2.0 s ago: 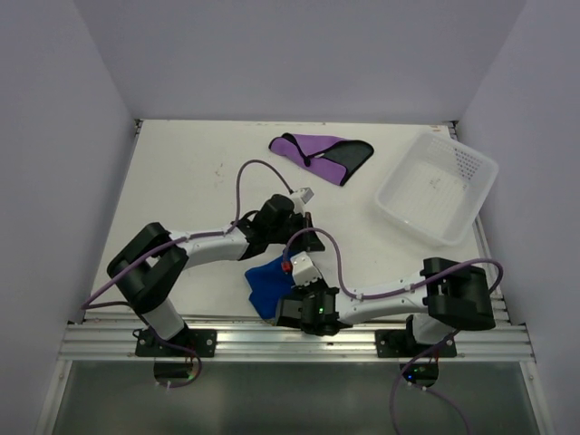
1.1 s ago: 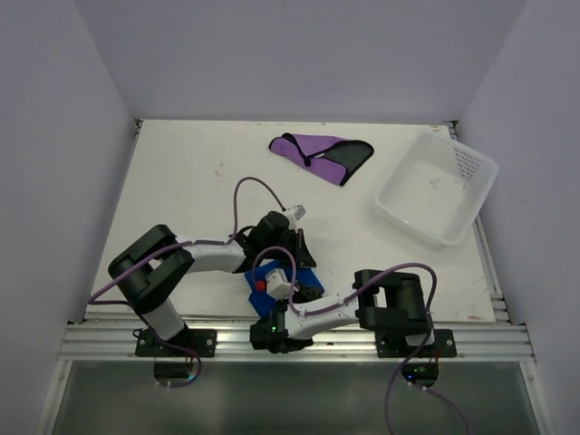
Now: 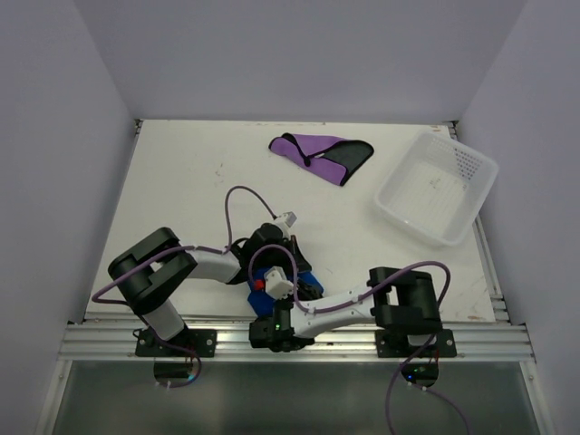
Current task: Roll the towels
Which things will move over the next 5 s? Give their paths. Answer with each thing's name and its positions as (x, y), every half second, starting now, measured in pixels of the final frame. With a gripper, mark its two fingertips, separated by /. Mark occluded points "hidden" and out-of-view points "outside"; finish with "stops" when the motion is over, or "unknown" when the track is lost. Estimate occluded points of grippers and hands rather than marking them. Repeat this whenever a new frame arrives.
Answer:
blue towel: (282, 286) (280, 288) (275, 292) (275, 293) (271, 294) (268, 294) (269, 291) (277, 284) (283, 280) stops
robot's left gripper: (310, 267)/(310, 267) (309, 267)/(309, 267) (304, 269)/(304, 269) (303, 270)/(303, 270) (301, 270)/(301, 270) (297, 271)/(297, 271) (292, 252)/(292, 252) (291, 243)/(291, 243) (297, 242)/(297, 242) (308, 248)/(308, 248) (304, 265)/(304, 265)
robot's right gripper: (309, 292)/(316, 287) (307, 301)/(320, 293) (306, 288)/(320, 284) (305, 288)/(318, 286) (297, 296)/(308, 294) (298, 298)/(298, 298) (304, 297)/(305, 297) (309, 291)/(310, 290) stops

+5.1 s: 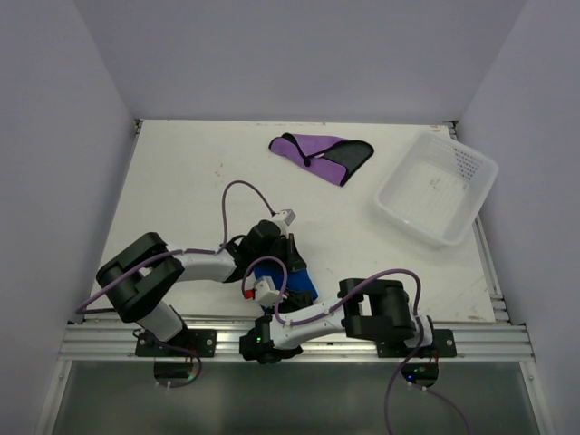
blue towel: (285, 285) (284, 285) (284, 286) (281, 288) (274, 287) (270, 288) (269, 290) (271, 291) (278, 285) stops
robot's left gripper: (305, 265)/(305, 265) (306, 265)/(306, 265) (304, 265)/(304, 265) (302, 267)/(302, 267) (298, 268)/(298, 268) (295, 268)/(295, 268) (290, 266)/(290, 266) (286, 257)/(286, 257) (282, 249)/(282, 249) (290, 247)/(290, 247) (294, 261)/(294, 261)
robot's right gripper: (305, 293)/(307, 291) (313, 292)/(324, 286) (317, 285)/(336, 280) (304, 285)/(322, 284) (294, 292)/(306, 291) (290, 297)/(293, 296) (295, 294)/(298, 293) (294, 299)/(297, 297) (291, 296)/(293, 294) (293, 289)/(294, 287) (292, 291)/(293, 289)

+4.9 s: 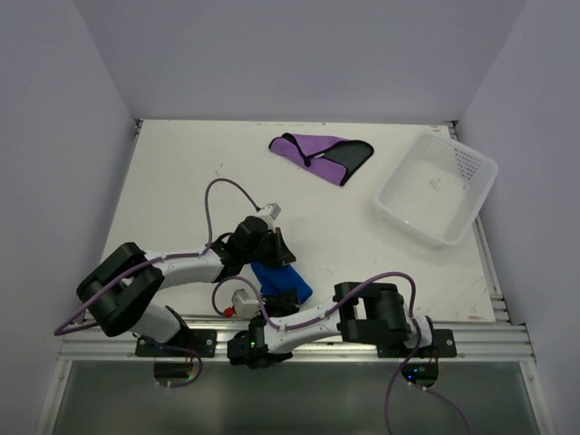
blue towel: (282, 283) (282, 285) (278, 286) (274, 287) (274, 287) (274, 288) (271, 286) (280, 279) (290, 274) stops
robot's left gripper: (295, 258)/(295, 258) (293, 262)/(293, 262) (283, 263)/(283, 263) (282, 263)/(282, 263) (279, 263)/(279, 263) (279, 264)/(279, 264) (276, 259)/(276, 259) (272, 247)/(272, 247) (277, 251)/(277, 251) (275, 258)/(275, 258) (274, 259)/(274, 259)
robot's right gripper: (292, 290)/(293, 288) (291, 292)/(293, 289) (289, 295)/(301, 282) (294, 285)/(316, 272) (281, 289)/(302, 274) (274, 296)/(291, 281) (275, 297)/(285, 286) (289, 286)/(297, 279) (292, 286)/(306, 275) (284, 291)/(307, 274) (278, 287)/(300, 271)

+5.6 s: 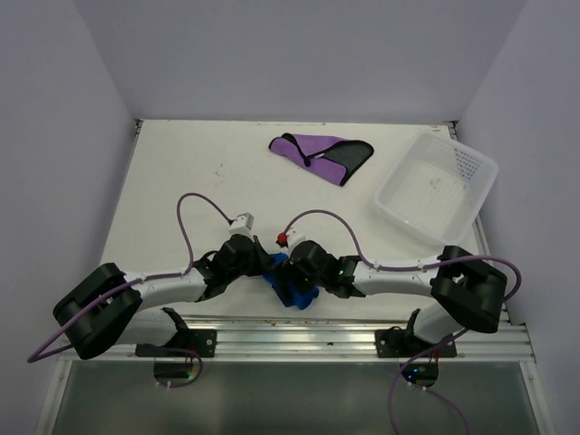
blue towel: (290, 282) (287, 285) (286, 287) (302, 250) (350, 185) (399, 172) (407, 190) (408, 197) (410, 198) (413, 196) (414, 195)
robot's left gripper: (274, 259)/(274, 259) (271, 260)/(271, 260) (259, 240)/(259, 240) (229, 198)/(229, 198) (220, 194)/(220, 194) (223, 204)/(223, 204) (226, 208)/(226, 208) (226, 208)/(226, 208) (226, 208)/(226, 208) (228, 209)/(228, 209) (230, 211)/(230, 211)
robot's right gripper: (278, 290)/(299, 274) (279, 297)/(294, 283) (282, 293)/(290, 286) (301, 264)/(310, 258) (342, 183)/(354, 182) (405, 164)/(417, 168) (408, 188)/(418, 192) (402, 193)/(418, 199) (400, 183)/(422, 191) (406, 163)/(428, 173) (365, 140)/(377, 141)

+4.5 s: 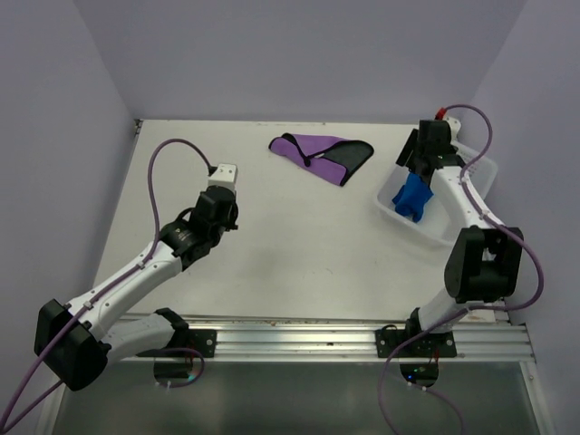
purple and black towel: (324, 157) (324, 157) (324, 157) (323, 157) (316, 169) (303, 210) (298, 246) (301, 247) (302, 247) (303, 245) (303, 242)
robot's left gripper: (228, 209)/(228, 209) (230, 211)/(230, 211) (230, 210)/(230, 210) (230, 210)/(230, 210) (230, 210)/(230, 210) (224, 206)/(224, 206) (237, 210)/(238, 210) (246, 220)/(248, 220) (254, 222)/(255, 222) (253, 226)/(253, 226) (241, 210)/(246, 208)
robot's right gripper: (406, 161)/(428, 171) (359, 140)/(368, 140) (335, 170)/(344, 170) (337, 172)/(346, 172) (337, 179)/(337, 179) (305, 234)/(305, 234) (314, 265)/(323, 260) (289, 257)/(298, 254) (273, 256)/(283, 253) (276, 245)/(276, 245) (284, 214)/(284, 214)

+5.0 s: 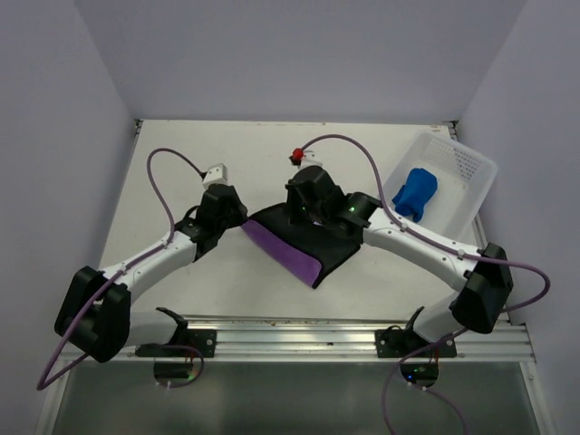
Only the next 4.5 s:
purple and black towel: (304, 242) (304, 241) (304, 241) (304, 241) (304, 241) (300, 234) (296, 226) (289, 217) (285, 228) (285, 239)
robot's left gripper: (240, 210)/(245, 209) (239, 228)/(246, 226) (237, 238)/(251, 233) (232, 243)/(246, 238) (238, 250)/(249, 245) (242, 238)/(242, 238) (240, 206)/(240, 206) (231, 198)/(231, 198) (222, 200)/(222, 200) (229, 213)/(229, 213)
robot's right gripper: (285, 211)/(285, 211) (296, 208)/(296, 208) (297, 208)/(297, 208) (299, 208)/(299, 208) (298, 208)/(298, 208) (304, 209)/(304, 209) (329, 196)/(329, 196) (341, 194)/(341, 194) (353, 210)/(353, 210) (343, 212)/(343, 212)

